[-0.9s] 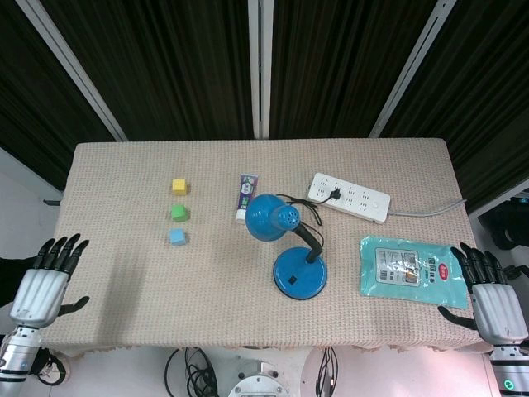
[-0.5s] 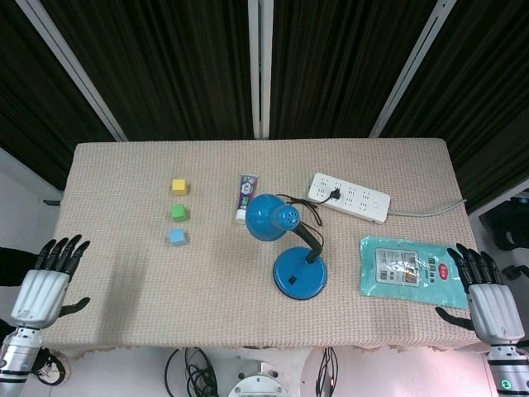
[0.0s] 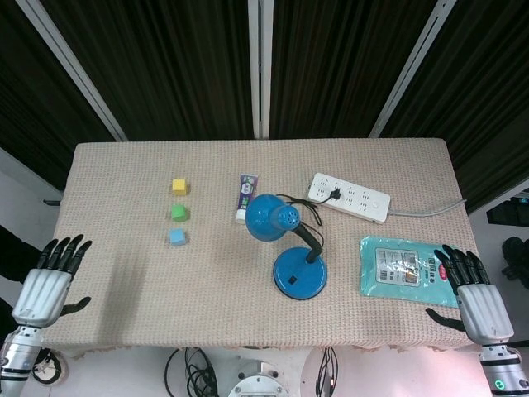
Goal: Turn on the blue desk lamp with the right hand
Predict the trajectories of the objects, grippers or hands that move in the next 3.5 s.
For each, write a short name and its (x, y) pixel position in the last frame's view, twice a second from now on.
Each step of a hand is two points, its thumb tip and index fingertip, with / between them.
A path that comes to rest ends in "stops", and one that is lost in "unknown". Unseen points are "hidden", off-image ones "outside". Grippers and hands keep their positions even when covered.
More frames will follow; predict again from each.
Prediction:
left robot hand: (91, 298)/(92, 241) (90, 297)/(90, 240) (86, 296)/(85, 239) (83, 295)/(80, 238) stops
right robot hand: (426, 309)/(434, 250) (379, 315)/(367, 260) (344, 311)/(318, 262) (326, 320)/(294, 276) (323, 325)/(290, 280) (321, 322)/(290, 280) stops

